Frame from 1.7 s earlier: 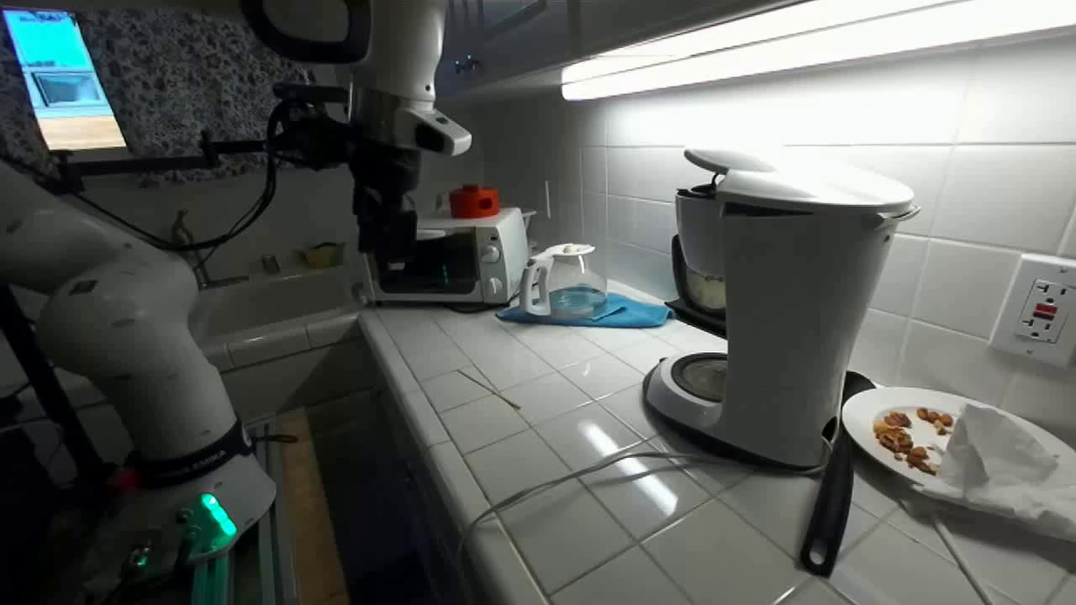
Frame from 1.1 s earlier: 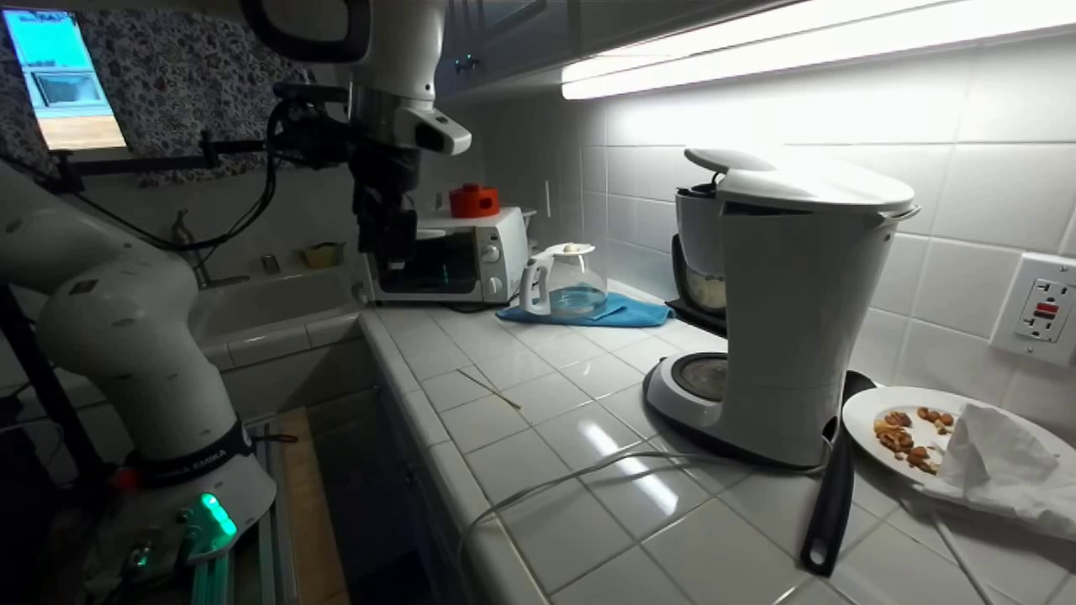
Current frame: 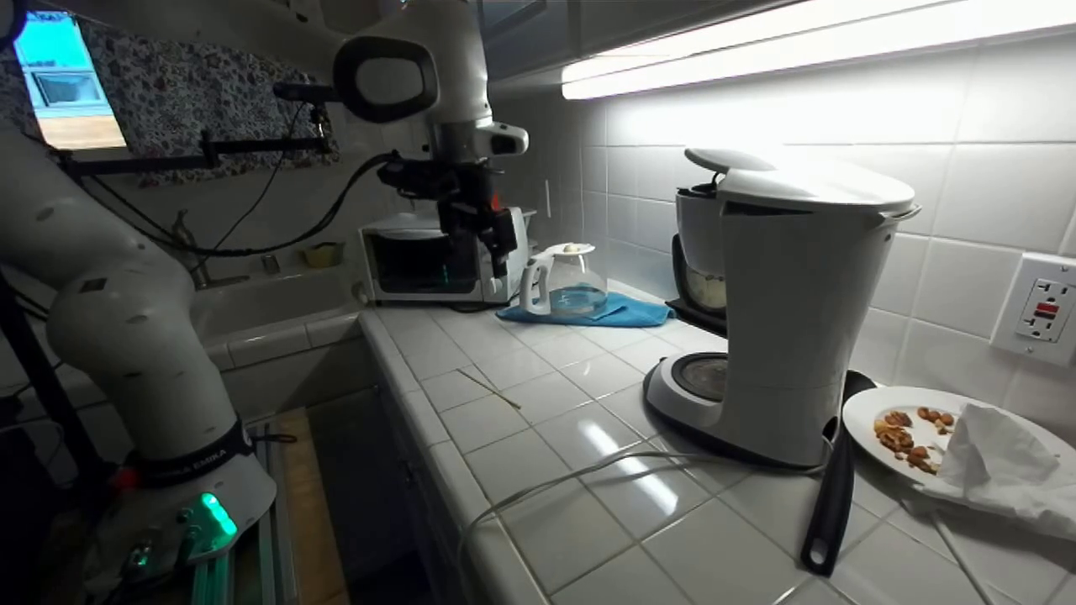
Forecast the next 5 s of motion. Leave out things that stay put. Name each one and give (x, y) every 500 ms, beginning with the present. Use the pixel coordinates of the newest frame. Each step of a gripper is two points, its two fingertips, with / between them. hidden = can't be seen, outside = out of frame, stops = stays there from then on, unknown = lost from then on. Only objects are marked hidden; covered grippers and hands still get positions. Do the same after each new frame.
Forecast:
gripper: (499, 277)/(465, 263) (528, 263)/(492, 254) (534, 274)/(496, 264) (537, 269)/(501, 259) (541, 259)/(510, 248) (551, 264)/(524, 252) (558, 264)/(532, 252) (553, 273)/(533, 264) (550, 275)/(540, 270) (548, 275)/(539, 270) (529, 272)/(522, 267)

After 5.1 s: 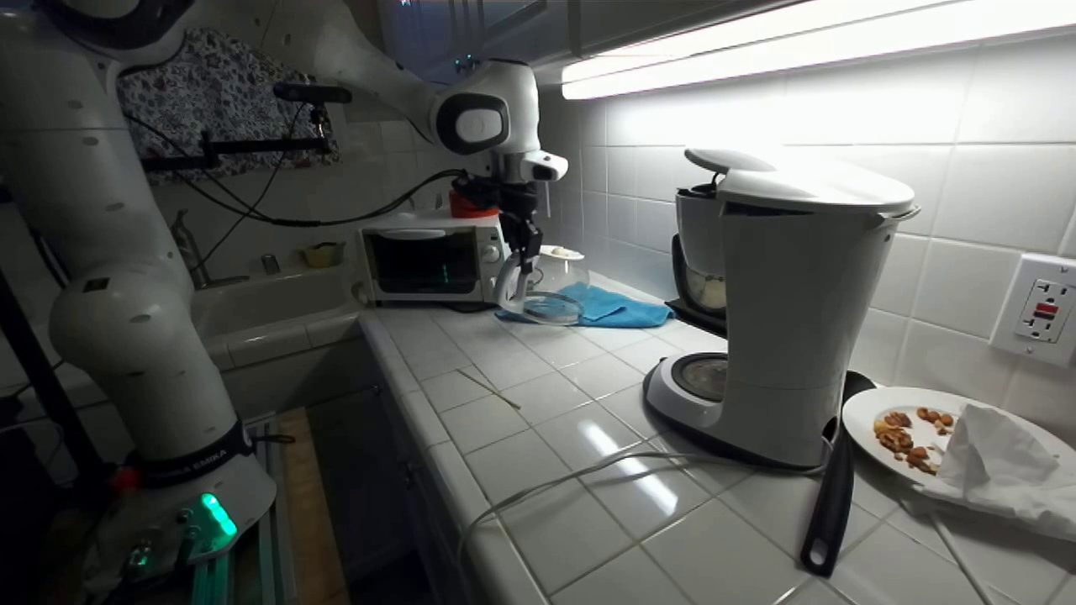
glass coffee carafe with white handle and hinged lid: (545, 286) (539, 295) (535, 302) (535, 304) (538, 309) (534, 314) (524, 317) stops
gripper: (527, 273)/(520, 267) (517, 286)/(513, 280) (510, 293)/(507, 286) (510, 293)/(507, 286) (508, 301)/(509, 293) (500, 298)/(505, 291) (488, 297)/(496, 291) (485, 299)/(495, 294) (479, 302)/(494, 295) (470, 303)/(499, 289) (477, 287)/(502, 271)

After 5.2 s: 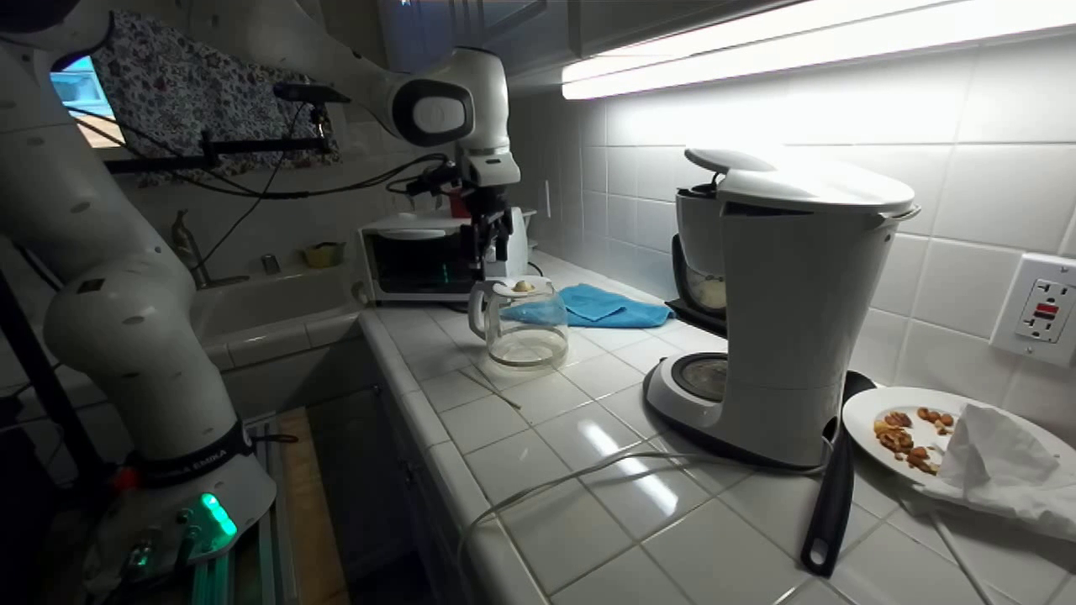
gripper: (480, 280)/(502, 262) (502, 281)/(504, 262) (529, 277)/(510, 260) (547, 276)/(512, 264) (544, 281)/(505, 267) stops

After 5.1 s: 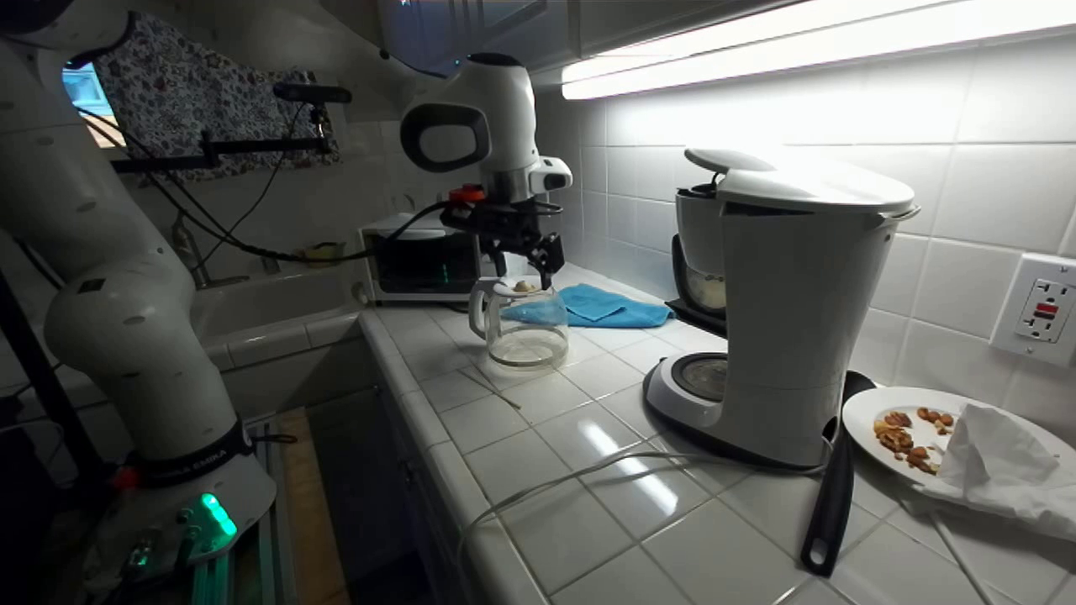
glass coffee carafe with white handle and hinged lid: (521, 324) (521, 324) (521, 324) (521, 323) (516, 321) (511, 317) (508, 314) (508, 311) (508, 306) stops
gripper: (545, 288)/(504, 276) (541, 293)/(500, 280) (537, 296)/(498, 280) (536, 294)/(497, 275) (533, 287)/(496, 266) (527, 277)/(491, 255) (518, 261)/(482, 238) (508, 245)/(471, 223) (493, 227)/(454, 206) (478, 221)/(439, 199) (470, 217)/(431, 194)

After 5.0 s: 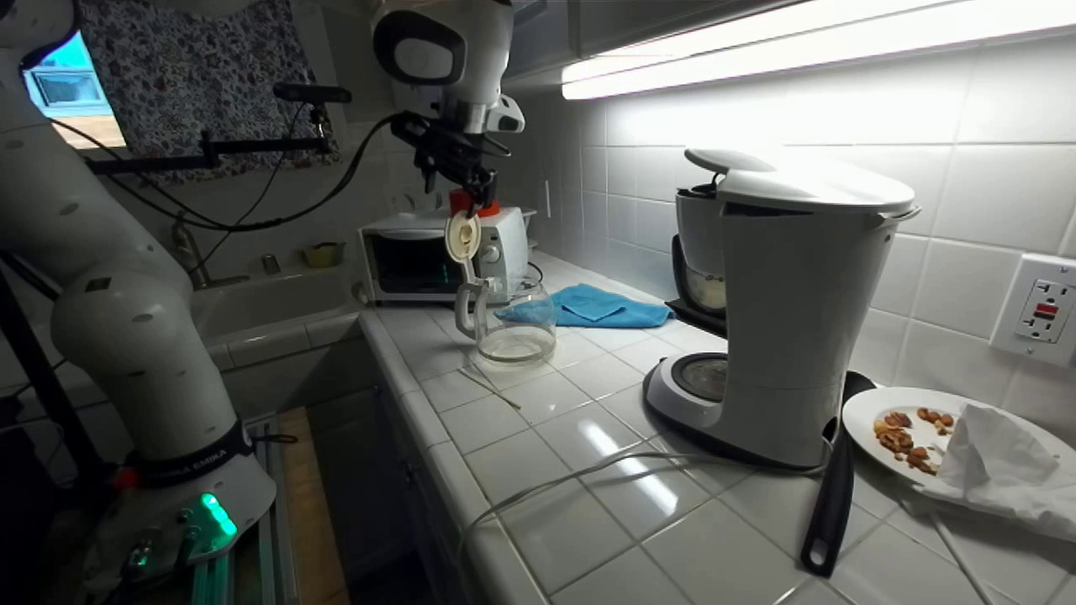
gripper: (470, 217)/(431, 194) (464, 224)/(427, 199) (475, 226)/(441, 203) (482, 233)/(447, 219) (475, 266)/(429, 257) (471, 300)/(420, 299) (471, 309)/(419, 310) (488, 310)/(436, 320) (485, 332)/(433, 346) (491, 358)/(442, 375) (502, 382)/(453, 400)

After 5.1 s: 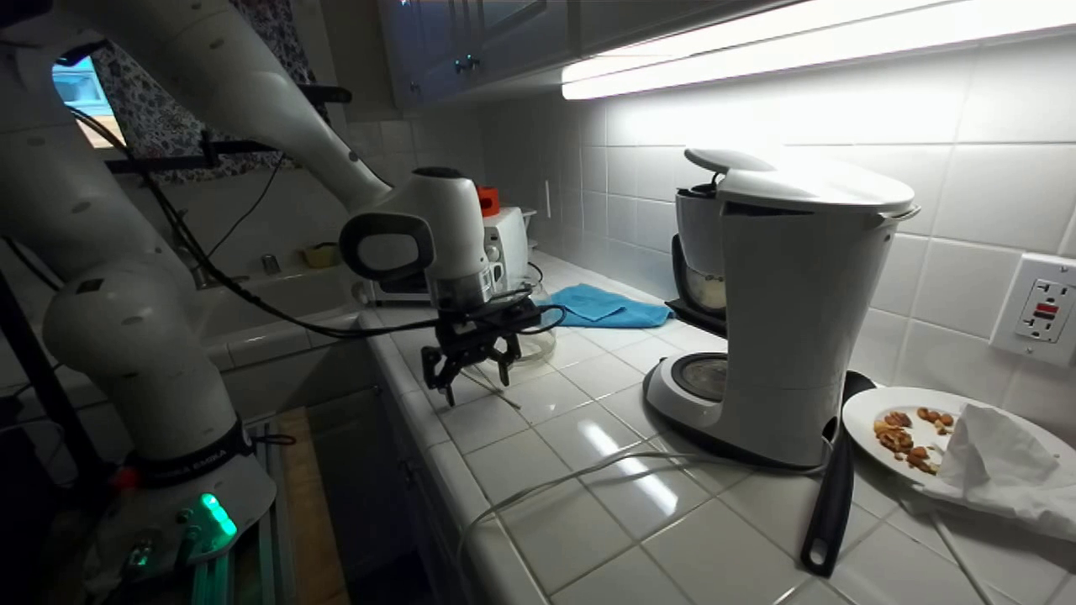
gripper: (503, 384)/(453, 402) (509, 388)/(459, 407) (512, 391)/(478, 404) (502, 396)/(495, 399) (502, 393)/(498, 394) (509, 374)/(506, 376) (515, 372)/(488, 385) (505, 386)/(488, 393) (501, 392)/(484, 399) (505, 390)/(479, 401) (496, 397)/(492, 399)

